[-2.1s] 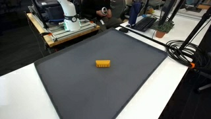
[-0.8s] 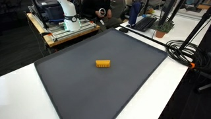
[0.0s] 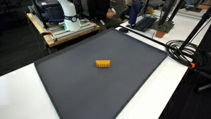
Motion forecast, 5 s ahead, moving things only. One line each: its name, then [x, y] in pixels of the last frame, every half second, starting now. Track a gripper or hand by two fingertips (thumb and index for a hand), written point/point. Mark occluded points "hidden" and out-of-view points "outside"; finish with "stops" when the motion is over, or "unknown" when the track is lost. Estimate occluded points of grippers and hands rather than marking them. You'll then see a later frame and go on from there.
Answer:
human hand on the left: [112, 13]/[114, 15] [103, 9]/[105, 12] [112, 16]/[114, 18] [108, 13]/[110, 15] [103, 4]/[105, 6] [104, 5]/[106, 8] [105, 7]/[107, 9] [106, 8]/[108, 11] [106, 8]/[108, 11] [106, 10]/[108, 13] [107, 11]/[109, 14]
gripper: outside [75, 4]/[84, 3] [89, 9]/[93, 7] [102, 17]/[103, 13] [102, 17]/[103, 14] [105, 25]/[105, 22] [112, 42]/[110, 35] [113, 45]/[111, 38] [113, 59]/[111, 51] [111, 65]/[111, 56] [110, 66]/[109, 57]

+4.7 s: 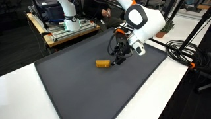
gripper: [111, 65]/[111, 56] [109, 66]/[109, 57] [110, 65]/[108, 57] [109, 65]/[107, 57] [106, 64]/[106, 60] stops

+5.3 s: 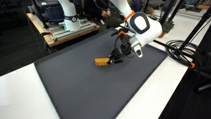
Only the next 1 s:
human hand on the left: [106, 12]/[108, 15] [105, 10]/[107, 13] [102, 0]/[103, 2]
gripper: [107, 64]/[106, 61] [108, 65]/[107, 60] [114, 65]/[113, 57]

